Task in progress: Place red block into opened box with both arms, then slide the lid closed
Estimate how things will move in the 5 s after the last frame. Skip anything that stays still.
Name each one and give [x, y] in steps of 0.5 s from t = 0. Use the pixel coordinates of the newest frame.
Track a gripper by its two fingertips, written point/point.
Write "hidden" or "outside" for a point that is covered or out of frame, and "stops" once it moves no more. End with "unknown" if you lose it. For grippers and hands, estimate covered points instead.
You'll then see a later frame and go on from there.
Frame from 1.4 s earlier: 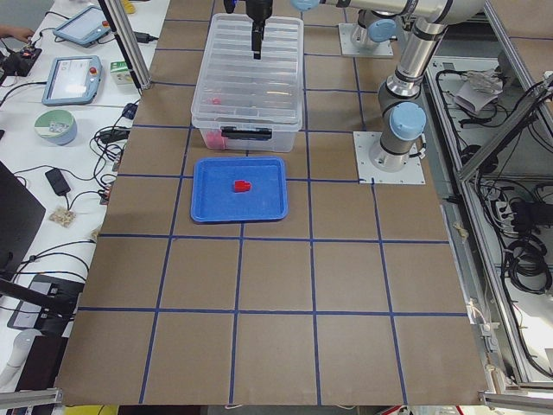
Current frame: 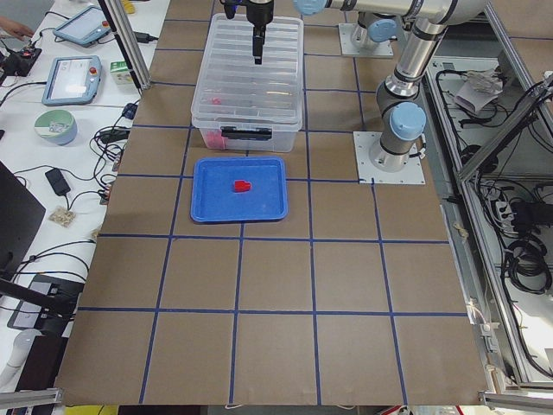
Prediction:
red block: [242, 186] [242, 186] [242, 186] [242, 186] [242, 186] [242, 186] [240, 175] [237, 160] [235, 146] [239, 121] [246, 96]
clear ribbed plastic lid: [251, 67] [251, 67] [251, 67] [251, 66] [251, 63] [251, 61] [252, 58] [252, 55] [252, 52] [253, 42] [254, 32]
robot's left gripper: [254, 79]/[255, 59] [245, 114]/[246, 92] [236, 158]/[238, 136] [235, 186]/[237, 164] [243, 198]/[242, 177] [242, 196]/[242, 182] [235, 188]/[235, 180] [231, 168]/[232, 159] [234, 144]/[234, 136] [239, 115]/[238, 108] [246, 102]/[246, 95]
robot's right gripper: outside [256, 9]/outside [253, 19]/[253, 7] [253, 18]/[253, 5] [253, 17]/[253, 4] [252, 14]/[253, 2] [253, 16]/[254, 3] [254, 17]/[255, 4] [254, 9]/outside [254, 1]/outside outside

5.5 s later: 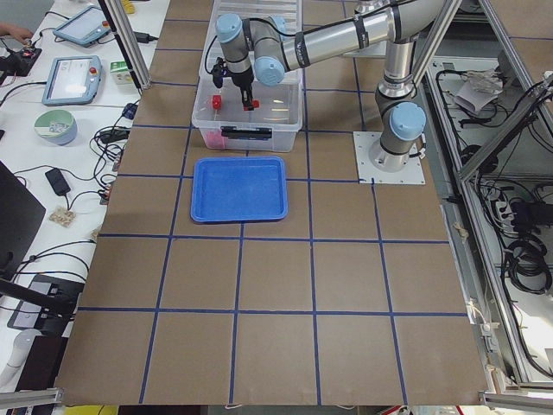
red block: [251, 105] [254, 111] [256, 118] [258, 124] stops
robot's left gripper: [252, 111]/[252, 104] [258, 119]/[258, 113] [261, 128]/[261, 120] [253, 124]/[253, 106] [251, 92]/[251, 74] [260, 68]/[261, 50] stops

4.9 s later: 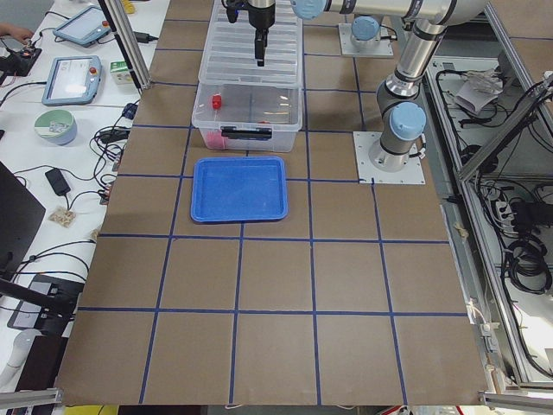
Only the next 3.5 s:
clear ribbed plastic lid: [253, 36] [252, 54] [251, 61] [251, 64] stops
robot's right gripper: outside [256, 9]/outside [254, 16]/[253, 5] [250, 5]/outside outside stops

